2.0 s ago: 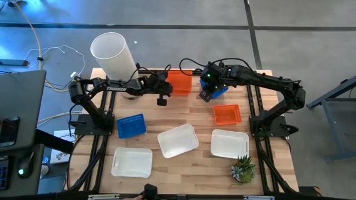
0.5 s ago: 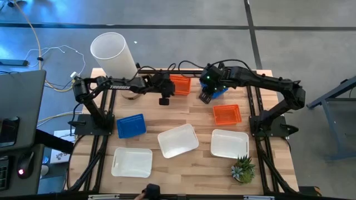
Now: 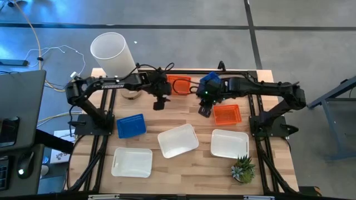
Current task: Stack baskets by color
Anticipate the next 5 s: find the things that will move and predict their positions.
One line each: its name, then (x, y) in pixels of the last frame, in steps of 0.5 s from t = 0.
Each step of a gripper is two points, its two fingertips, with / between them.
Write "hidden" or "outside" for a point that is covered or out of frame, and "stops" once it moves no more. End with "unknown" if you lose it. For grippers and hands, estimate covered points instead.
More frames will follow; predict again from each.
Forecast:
white plastic basket: (178, 141) (178, 141) (178, 141) (178, 141) (178, 141) (179, 142) (180, 142) (183, 138) (193, 132) (207, 128) (217, 130)
robot's left gripper: (170, 95)/(170, 101) (163, 107)/(162, 112) (156, 116)/(156, 122) (154, 122)/(154, 129) stops
robot's right gripper: (200, 104)/(201, 101) (195, 117)/(196, 111) (187, 126)/(185, 118) (183, 129)/(182, 123) (182, 131)/(181, 126) (182, 130)/(182, 129) (184, 129)/(184, 129) (188, 124)/(188, 124) (203, 117)/(203, 117) (219, 117)/(219, 117) (232, 116)/(232, 116)

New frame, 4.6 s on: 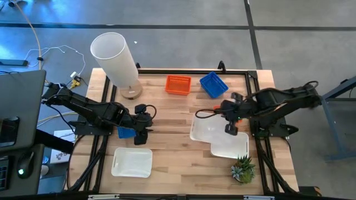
white plastic basket: (210, 128) (218, 131) (226, 134) (231, 137) (232, 139) (228, 139) (225, 138) (222, 136) (221, 134) stops
white plastic basket: (230, 144) (230, 144) (230, 144) (230, 144) (230, 144) (227, 142) (224, 140) (222, 138) (220, 137) stops
robot's right gripper: (222, 117)/(222, 117) (234, 116)/(234, 116) (239, 122)/(239, 122) (241, 126)/(241, 126) (240, 128)/(240, 128) (235, 125)/(235, 125) (233, 122)/(233, 122) (232, 125)/(232, 125) (231, 123)/(231, 123) (231, 122)/(231, 122) (230, 125)/(230, 125)

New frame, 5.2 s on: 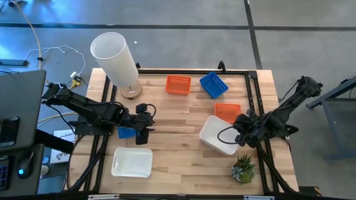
blue plastic basket: (131, 126) (131, 126) (131, 126) (131, 126) (131, 126) (131, 126) (132, 125) (136, 123) (148, 116) (167, 106) (181, 92)
robot's left gripper: (155, 123)/(155, 129) (155, 123)/(155, 129) (148, 123)/(149, 129) (140, 126)/(142, 131) (141, 129)/(142, 135) (141, 129)/(142, 135) (141, 132)/(141, 132) (143, 131)/(143, 131) (155, 126)/(155, 126) (171, 118)/(171, 118) (182, 103)/(182, 103)
robot's right gripper: (233, 127)/(233, 127) (234, 130)/(235, 125) (229, 123)/(231, 119) (224, 119)/(227, 115) (224, 118)/(227, 114) (224, 118)/(227, 114) (224, 118)/(226, 114) (222, 117)/(225, 113) (222, 109)/(225, 106) (224, 96)/(228, 94) (225, 89)/(229, 87)

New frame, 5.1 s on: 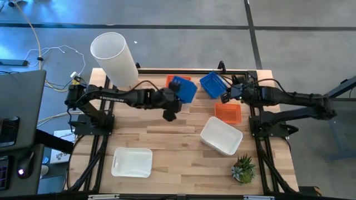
blue plastic basket: (183, 89) (185, 85) (184, 91) (179, 96) (177, 99) (177, 99) (177, 101) (177, 102) (183, 101) (194, 91) (204, 81)
robot's left gripper: (184, 101)/(184, 101) (186, 93)/(186, 93) (181, 104)/(181, 104) (175, 108)/(175, 108) (175, 110)/(175, 110) (175, 110)/(175, 110) (176, 112)/(176, 112) (177, 111)/(176, 112) (177, 106)/(175, 110) (177, 108)/(175, 112) (177, 105)/(175, 109)
robot's right gripper: (225, 87)/(229, 85) (216, 76)/(220, 73) (212, 70)/(215, 67) (200, 78)/(203, 75) (192, 91)/(194, 88) (188, 98)/(190, 95) (188, 101)/(189, 99) (188, 101)/(188, 101) (193, 98)/(193, 98) (201, 85)/(201, 85) (217, 71)/(217, 71)

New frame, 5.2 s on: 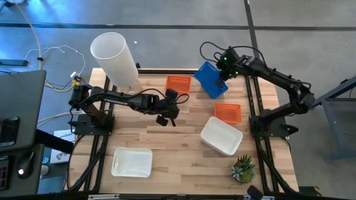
blue plastic basket: (209, 77) (212, 78) (215, 79) (215, 82) (216, 84) (216, 85) (216, 85) (216, 85) (216, 85) (216, 81) (218, 79)
robot's right gripper: (220, 74)/(220, 74) (222, 75)/(222, 75) (224, 80)/(224, 80) (224, 82)/(224, 82) (224, 84)/(224, 84) (223, 81)/(226, 79) (215, 91)/(218, 89) (210, 98)/(213, 96) (210, 102)/(213, 100) (216, 95)/(219, 92) (221, 90)/(224, 87)

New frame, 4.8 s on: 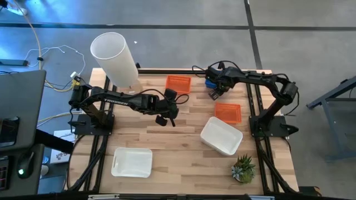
orange plastic basket: (228, 113) (228, 113) (228, 113) (228, 113) (228, 113) (227, 113) (225, 112) (216, 100) (207, 91) (192, 78) (185, 68)
robot's left gripper: (175, 104)/(174, 109) (175, 104)/(174, 109) (175, 104)/(174, 108) (175, 104)/(174, 108) (174, 104)/(172, 109) (174, 104)/(172, 109) (169, 104)/(167, 109) (167, 97)/(167, 102) (170, 95)/(170, 99) (164, 93)/(164, 97) (158, 90)/(158, 95)
robot's right gripper: (220, 91)/(223, 89) (222, 88)/(225, 86) (225, 86)/(228, 83) (226, 98)/(228, 94) (226, 106)/(227, 102) (227, 106)/(228, 104) (227, 105)/(227, 105) (220, 93)/(220, 92) (211, 83)/(211, 83) (199, 70)/(199, 70) (191, 62)/(191, 62)

